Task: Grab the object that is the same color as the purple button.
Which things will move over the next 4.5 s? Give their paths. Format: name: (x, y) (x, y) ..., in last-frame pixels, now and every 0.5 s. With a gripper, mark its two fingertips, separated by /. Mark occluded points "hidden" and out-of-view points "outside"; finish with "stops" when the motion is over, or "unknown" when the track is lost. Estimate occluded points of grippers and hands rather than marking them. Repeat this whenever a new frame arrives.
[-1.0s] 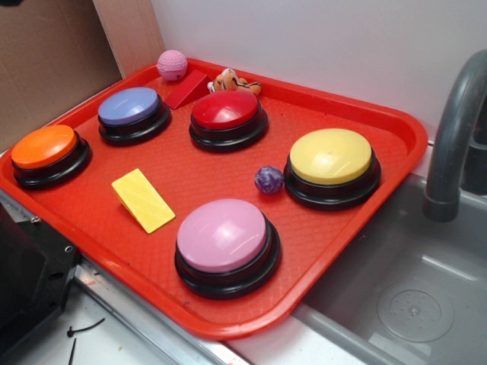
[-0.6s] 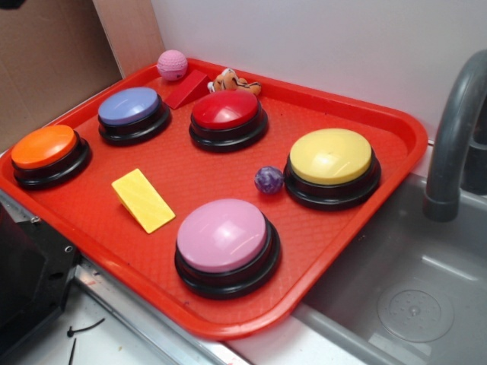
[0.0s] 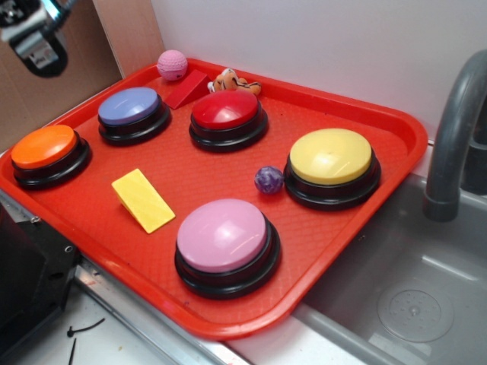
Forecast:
purple marbled ball: (269, 180) (269, 180) (269, 180) (269, 180) hidden hidden hidden hidden (196, 94) (132, 48)
robot's right gripper: (52, 29)/(62, 60) (137, 70)/(149, 102) (198, 111)/(213, 143) (231, 134)/(247, 168) (251, 146)/(270, 182) (262, 162)/(282, 199) (265, 173)/(283, 206) (268, 176)/(282, 200) (232, 139)/(249, 157) (131, 49)/(154, 63)

